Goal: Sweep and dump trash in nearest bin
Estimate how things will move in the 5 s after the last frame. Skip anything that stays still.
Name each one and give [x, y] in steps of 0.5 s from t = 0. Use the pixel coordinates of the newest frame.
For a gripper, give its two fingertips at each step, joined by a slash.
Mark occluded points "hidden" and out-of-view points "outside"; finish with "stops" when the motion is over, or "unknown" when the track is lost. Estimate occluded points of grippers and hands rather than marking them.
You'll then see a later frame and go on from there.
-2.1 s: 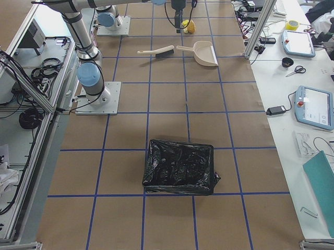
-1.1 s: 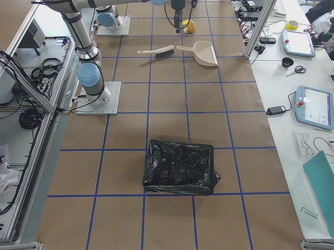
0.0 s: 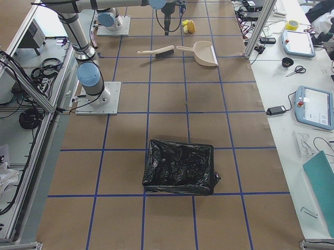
beige hand brush: [159, 51] [159, 51] [159, 51] [159, 51] [159, 52] [160, 53] [159, 54] [160, 54] [162, 53] [164, 52] [167, 50]
beige dustpan: [203, 53] [203, 53] [203, 53] [203, 53] [203, 53] [203, 53] [203, 53] [204, 49] [209, 36] [213, 23] [214, 13]
robot's left gripper: outside outside outside/[188, 2] [195, 18]/[196, 24] [194, 35]/[195, 42] [189, 45]/[190, 53] [185, 46]/[185, 54] [183, 49]/[183, 54] [184, 49]/[184, 51] [192, 32]/[192, 35] [195, 0]/[193, 2]
robot's right gripper: [167, 27]/[166, 36] [153, 34]/[154, 43] [144, 45]/[146, 53] [142, 51]/[144, 57] [143, 53]/[144, 56] [143, 53]/[143, 55] [142, 52]/[141, 54] [142, 51]/[141, 53] [144, 50]/[143, 52] [146, 48]/[144, 50] [154, 42]/[152, 44]

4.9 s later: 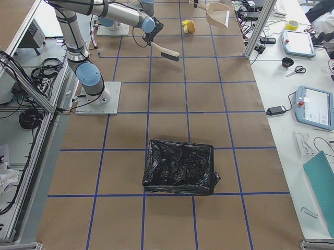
beige hand brush: [165, 52] [171, 45] [177, 39] [182, 34] [183, 32] [183, 31] [180, 29] [178, 27] [179, 25] [182, 23] [185, 20]
beige dustpan: [216, 14] [207, 11] [198, 8] [191, 7] [191, 9] [191, 11] stops
orange-brown lumpy food piece: [191, 27] [191, 27] [191, 27] [191, 27] [191, 27] [191, 27] [191, 27] [191, 27] [192, 26] [196, 26] [200, 25]
yellow sponge piece: [185, 23] [185, 23] [185, 23] [185, 23] [185, 23] [185, 23] [185, 23] [185, 23] [186, 23] [189, 21] [192, 19]
robot's left gripper: [195, 8]/[195, 10] outside outside outside outside outside [190, 1]/[187, 1] stops
robot's right gripper: [151, 44]/[149, 46] [160, 35]/[158, 36] [168, 29]/[165, 30] [170, 26]/[168, 28] [173, 24]/[170, 25] [174, 23]/[171, 24] [171, 21]/[169, 22] [168, 18]/[165, 19] [166, 17]/[164, 18] [169, 18]/[167, 20] [168, 17]/[168, 19]

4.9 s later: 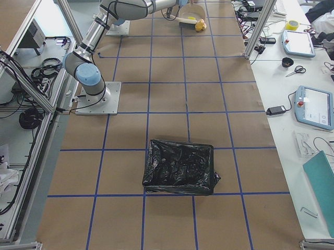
beige hand brush: [185, 21] [184, 17] [186, 15] [192, 19] [198, 23] [196, 21] [194, 20] [192, 19] [191, 22] [190, 25] [182, 33]
orange-brown lumpy food piece: [200, 25] [199, 24] [199, 24] [199, 23] [200, 23] [199, 20] [199, 18] [198, 16] [198, 16] [197, 15] [198, 10]
yellow sponge piece: [192, 19] hidden hidden hidden [189, 12] [188, 12] [188, 12] [187, 12] [187, 12] [186, 12] [186, 9]
robot's right gripper: [169, 17]/[168, 19] [166, 15]/[167, 17] [169, 11]/[169, 14] [180, 7]/[179, 10] [185, 15]/[183, 17] [184, 18]/[182, 20] [179, 19]/[178, 21] [175, 18]/[176, 21] [173, 17]/[174, 19] [176, 19]/[176, 21] [165, 28]/[165, 30]

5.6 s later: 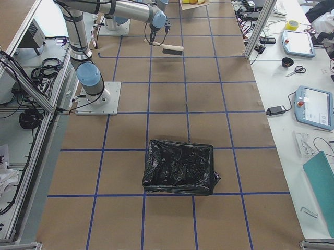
robot's right gripper: [151, 43]/[151, 45] [147, 45]/[147, 48] [147, 47]/[146, 49] [146, 48]/[146, 51] [147, 49]/[147, 51] [147, 47]/[147, 53] [149, 46]/[148, 52] [161, 37]/[160, 44] [174, 24]/[174, 32] [174, 19]/[174, 29] [177, 23]/[176, 33]

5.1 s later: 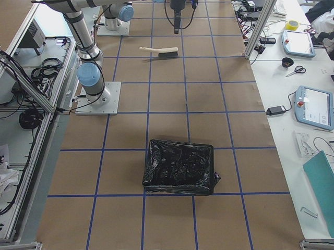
beige dustpan: hidden hidden hidden hidden [216, 6] [211, 17] [206, 29] [202, 40] [202, 45] [201, 50] [202, 51]
robot's left gripper: outside outside outside outside outside/[192, 0] [187, 14]/[186, 17] [183, 27]/[182, 30] [180, 36]/[179, 39] [179, 41]/[179, 44] [180, 46]/[179, 49] [179, 49]/[179, 52]
robot's right gripper: [176, 24]/[176, 34] [177, 25]/[177, 35] [179, 25]/[179, 35] [182, 24]/[182, 34] [183, 24]/[183, 34] [183, 24]/[183, 34] [183, 24]/[183, 34] stops

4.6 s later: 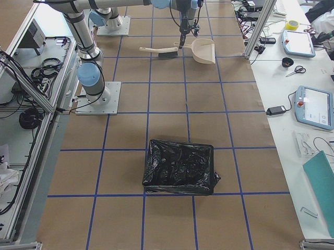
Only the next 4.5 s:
robot's left gripper: [180, 47]/[179, 50] [179, 49]/[179, 52] [179, 51]/[179, 54] [180, 51]/[180, 54] [180, 52]/[180, 55] [181, 45]/[181, 53] [183, 35]/[183, 43] [187, 15]/[188, 22] outside outside

